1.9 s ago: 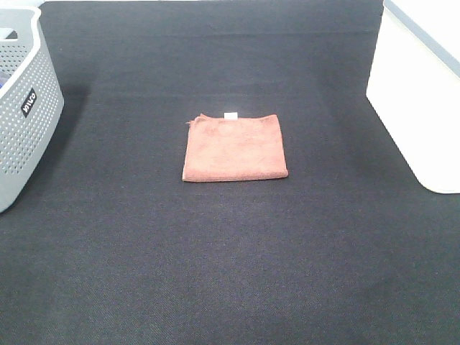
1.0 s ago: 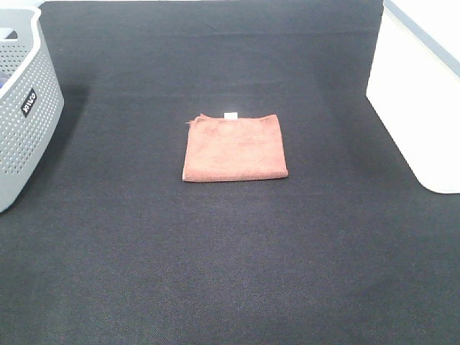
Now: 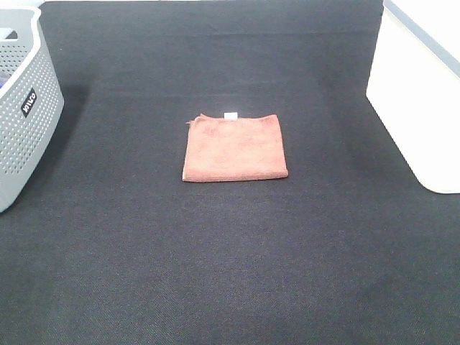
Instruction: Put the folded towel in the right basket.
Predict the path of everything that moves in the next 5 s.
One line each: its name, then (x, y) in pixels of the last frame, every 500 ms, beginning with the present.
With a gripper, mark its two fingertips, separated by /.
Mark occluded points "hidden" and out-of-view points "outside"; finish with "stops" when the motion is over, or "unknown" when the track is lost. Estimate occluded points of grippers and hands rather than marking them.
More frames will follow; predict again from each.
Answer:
folded orange towel: (235, 149) (235, 149) (235, 149) (235, 149) (235, 149) (235, 149) (235, 149) (235, 149) (235, 149) (235, 149) (257, 126)
black robot gripper: outside outside outside outside outside outside (324, 57)/(374, 56) (310, 76)/(354, 77) (286, 107)/(321, 112) (262, 138)/(288, 147) (271, 105)/(287, 110)

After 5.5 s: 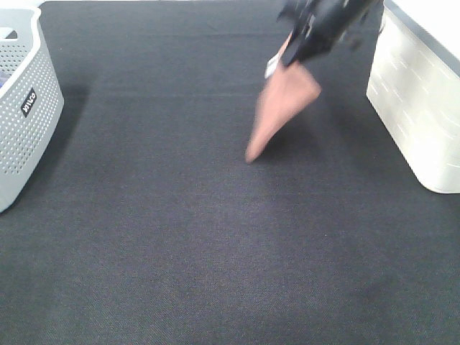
folded orange towel: (282, 99) (337, 35) (413, 11) (447, 42) hidden hidden hidden hidden hidden hidden hidden

